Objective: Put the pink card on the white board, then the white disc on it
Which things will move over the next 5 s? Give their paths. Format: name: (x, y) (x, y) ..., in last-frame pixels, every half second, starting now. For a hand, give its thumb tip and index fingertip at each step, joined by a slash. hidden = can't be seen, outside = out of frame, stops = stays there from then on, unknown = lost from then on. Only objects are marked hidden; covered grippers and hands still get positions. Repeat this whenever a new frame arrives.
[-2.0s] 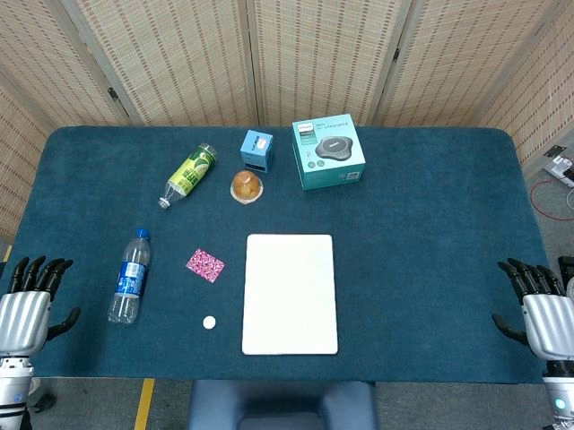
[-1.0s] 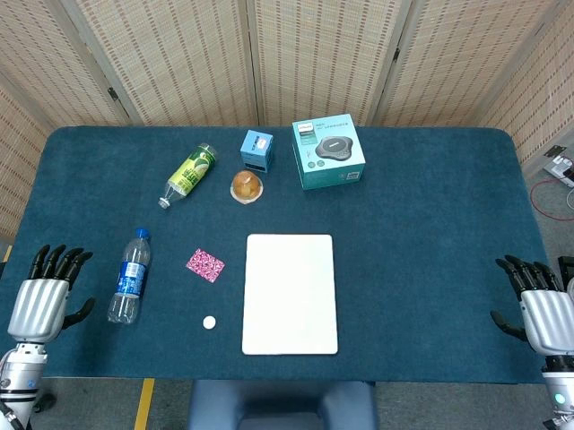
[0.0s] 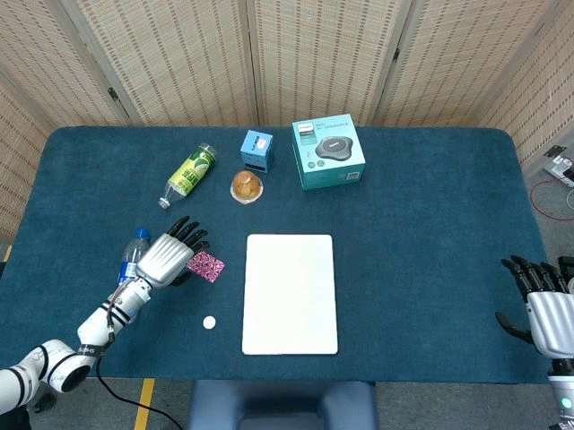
pink patterned card: (205, 265) (205, 265) (205, 265) (205, 265) (206, 265) (209, 267) (226, 272) (260, 286) (271, 292) stops
left robot hand: (192, 272)/(209, 244) (198, 271)/(214, 248) (196, 271)/(211, 249) (197, 271)/(212, 251) (199, 271)/(214, 252) (204, 272)/(220, 253) (220, 278)/(238, 256) (255, 291)/(275, 272) (265, 298)/(292, 274) (235, 304)/(260, 282) (210, 318)/(230, 297)
right robot hand: (497, 313)/(501, 261) (498, 313)/(503, 261) (497, 312)/(502, 260) (498, 313)/(504, 261) (500, 314)/(506, 262) (501, 314)/(508, 262) (503, 314)/(510, 262) (505, 314)/(513, 262) (504, 312)/(512, 260) (502, 311)/(509, 260) (498, 310)/(504, 259)

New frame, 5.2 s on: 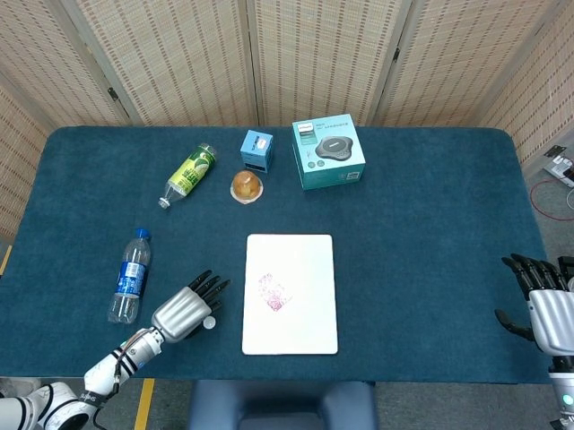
small white disc: (209, 322) (209, 322) (209, 322) (210, 322) (220, 312) (243, 299) (277, 292) (273, 290) (269, 292) stops
left robot hand: (204, 326)/(222, 304) (205, 328)/(221, 310) (205, 328)/(221, 311) (206, 327)/(221, 310) (216, 318)/(232, 300) (238, 305)/(256, 286) (273, 299)/(292, 279) (270, 297)/(291, 273) (258, 293)/(285, 257) (192, 267)/(200, 220) (114, 270)/(106, 220)
right robot hand: (496, 310)/(502, 259) (497, 310)/(503, 259) (498, 310)/(505, 259) (499, 310)/(505, 259) (500, 311)/(506, 259) (502, 311)/(509, 259) (508, 313)/(518, 261) (510, 314)/(520, 262) (509, 313)/(519, 261) (511, 308)/(519, 255) (507, 307)/(516, 254)

